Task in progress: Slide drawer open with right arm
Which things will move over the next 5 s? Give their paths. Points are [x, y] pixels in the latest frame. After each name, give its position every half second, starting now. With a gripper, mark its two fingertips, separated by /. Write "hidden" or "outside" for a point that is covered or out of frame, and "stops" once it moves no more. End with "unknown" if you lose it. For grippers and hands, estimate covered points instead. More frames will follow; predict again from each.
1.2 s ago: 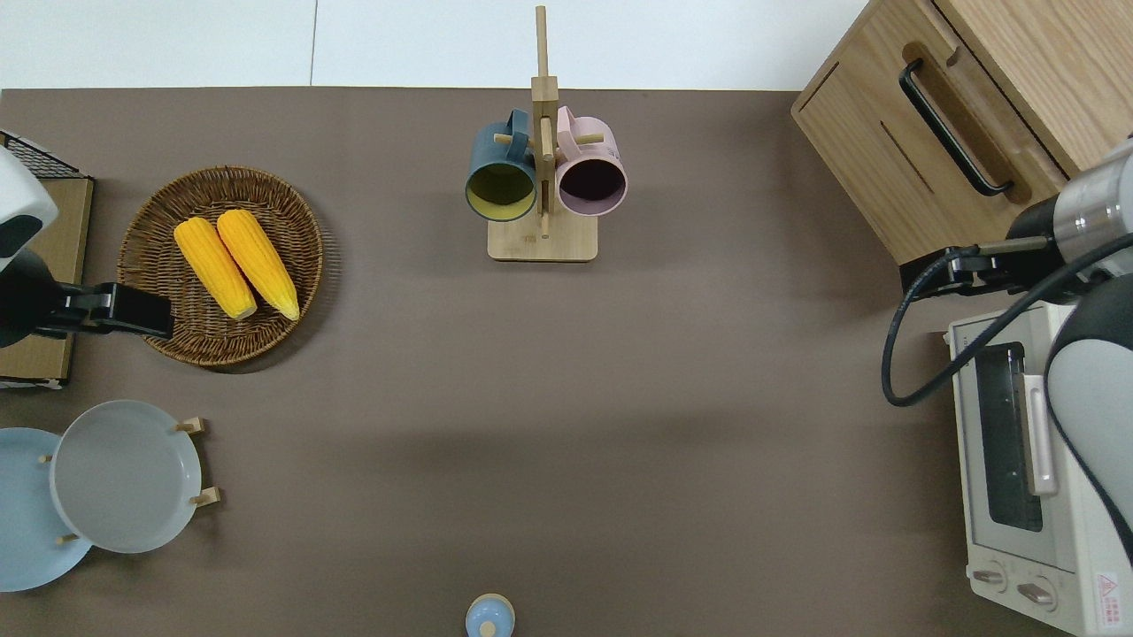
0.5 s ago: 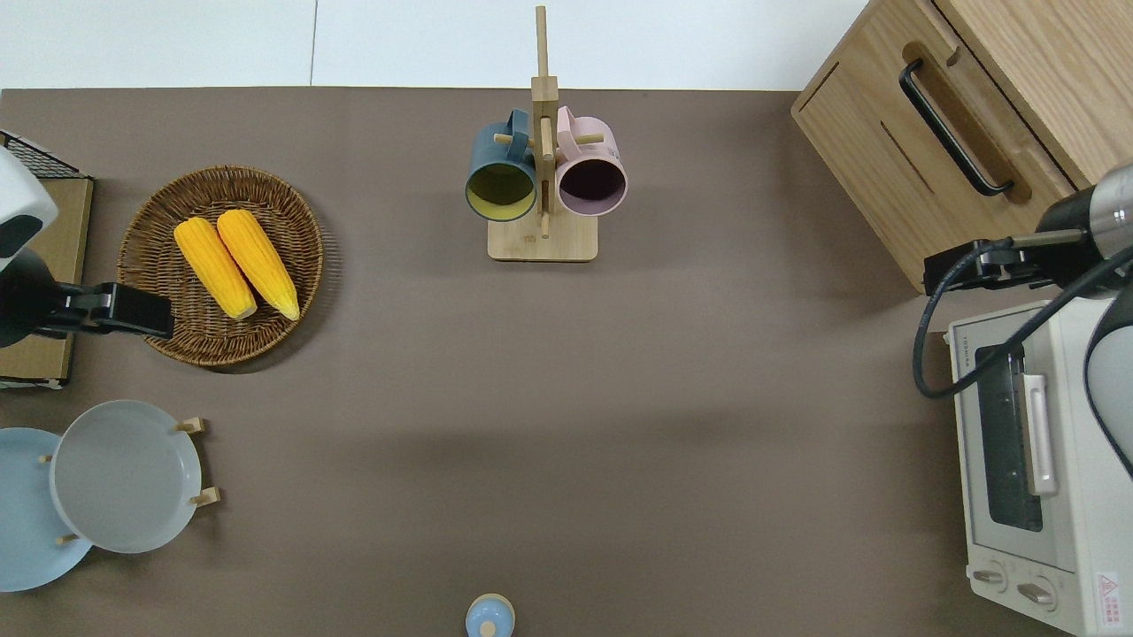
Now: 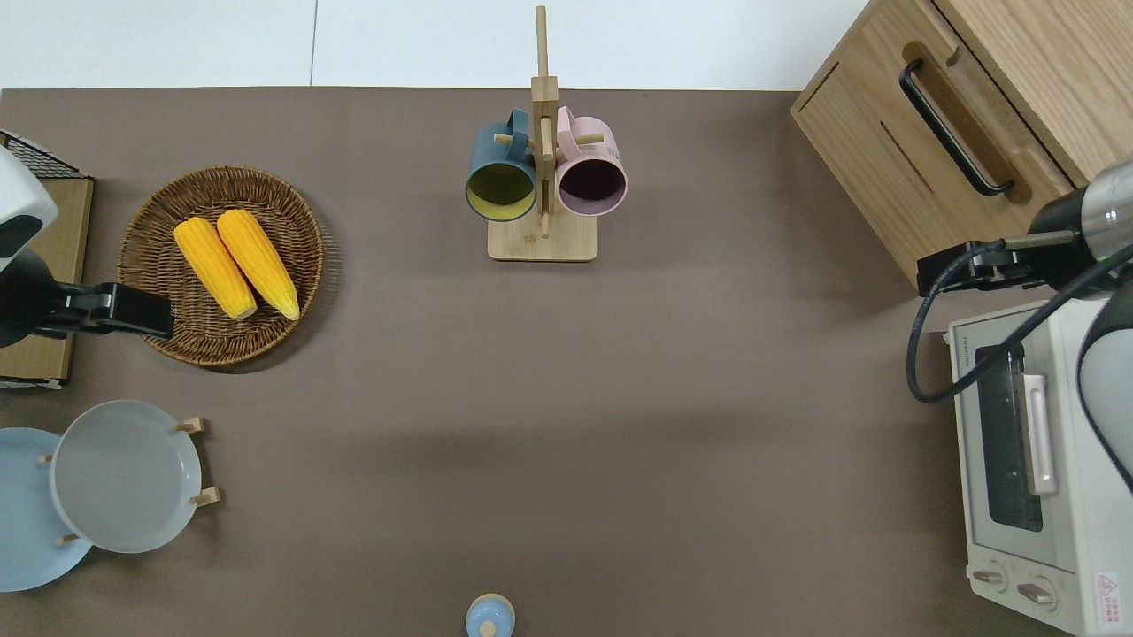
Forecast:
wooden drawer with black handle: [1059, 76] [1059, 76] [1059, 76] [1059, 76] [1059, 76] [1059, 76] [1059, 76] [1059, 76] [1059, 76] [1030, 92] [991, 113]
robot's right gripper: [1024, 277]/[929, 284] [1025, 274]/[928, 282] [1028, 262]/[914, 273] [929, 246]/[830, 263] [918, 194]/[844, 228] [955, 130]/[893, 174] [972, 105]/[921, 152] [992, 95]/[946, 138] [967, 110]/[956, 120] [960, 114]/[950, 123] [891, 155]/[882, 164]

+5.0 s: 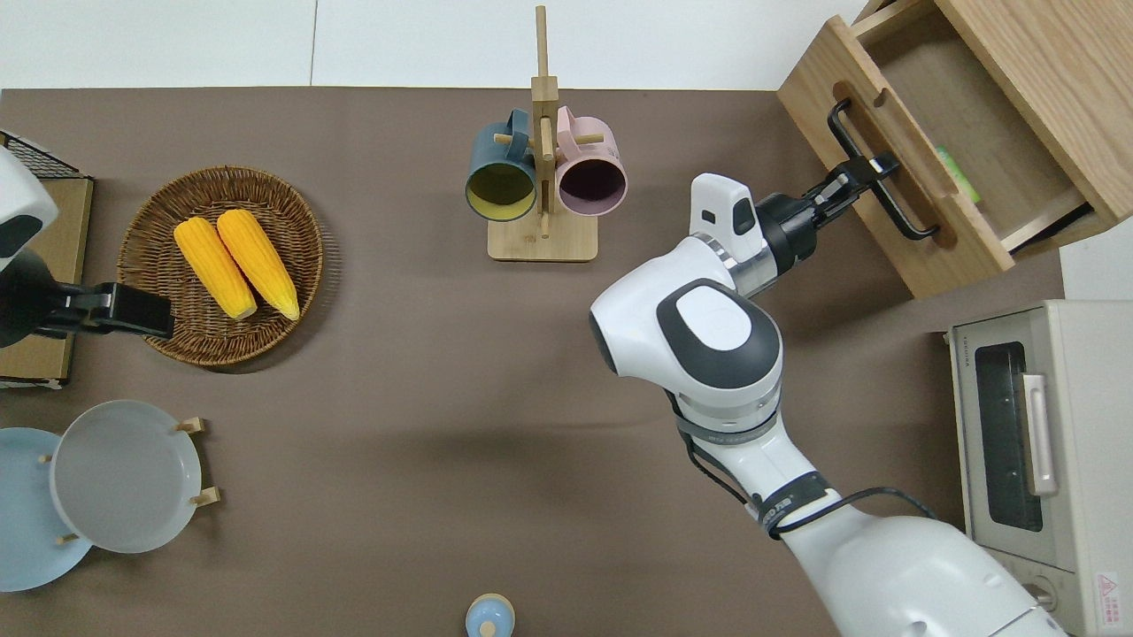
wooden drawer with black handle: [991, 113] [922, 156] [896, 173] [881, 183] stops
small green packet: [952, 175] [883, 218] [857, 236] [842, 246] [839, 248] [839, 248] [839, 248] [839, 248] [839, 248] hidden hidden
robot's right gripper: [891, 155]/[882, 164] [816, 203]/[810, 210] [785, 226]/[779, 233] [778, 230]/[772, 237] [785, 224]/[769, 245] [785, 225]/[755, 256] [759, 250]/[726, 275] [730, 290]/[677, 308] [767, 301]/[688, 316] [853, 296]/[747, 299] [954, 283]/[850, 273]

